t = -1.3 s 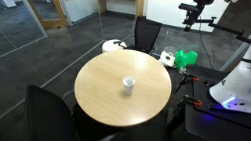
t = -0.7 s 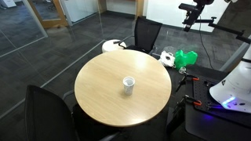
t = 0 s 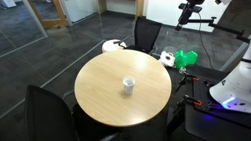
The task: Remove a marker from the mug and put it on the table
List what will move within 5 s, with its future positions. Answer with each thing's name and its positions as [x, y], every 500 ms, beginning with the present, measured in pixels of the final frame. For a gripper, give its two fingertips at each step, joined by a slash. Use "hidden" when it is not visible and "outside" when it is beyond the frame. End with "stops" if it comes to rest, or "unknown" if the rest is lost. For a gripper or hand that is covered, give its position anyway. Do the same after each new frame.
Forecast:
gripper: [179, 21]/[177, 29] [164, 27]/[166, 36] [156, 34]/[161, 42] [152, 32]/[158, 41] [144, 45]/[154, 53] [140, 58]/[152, 65] [136, 63]/[147, 70] [135, 64]/[147, 70] [134, 66]/[145, 72] [132, 68]/[142, 75] [131, 68]/[142, 74]

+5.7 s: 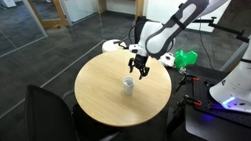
white marker with black cap: [127, 86] [127, 86] [127, 86] [127, 86] [127, 86] [127, 86] [128, 85] [129, 83] [130, 80] [132, 76] [136, 68]
gripper: [131, 72]/[140, 79] [133, 75]/[140, 80] [129, 75]/[135, 80] [126, 78]/[131, 82] [125, 80]/[129, 84] [124, 81]/[127, 83] [125, 81]/[126, 82] [126, 81]/[127, 82] [128, 76]/[129, 78] [130, 70]/[132, 72] [136, 62]/[138, 64]

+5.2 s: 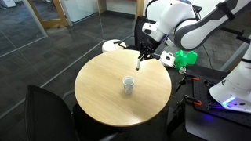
white marker with black cap: [138, 65] [149, 62] [151, 62] [150, 62] [148, 64] [146, 68] [144, 73] [144, 76] stops
gripper: [139, 58]/[140, 60] [148, 55]/[149, 56] [149, 54]/[150, 56] [150, 55]/[150, 57] [145, 57]/[145, 58] [142, 62]/[142, 63] [141, 67]/[141, 68] [140, 70]/[140, 71] [140, 69]/[139, 74] [138, 60]/[137, 66] [143, 51]/[142, 59]

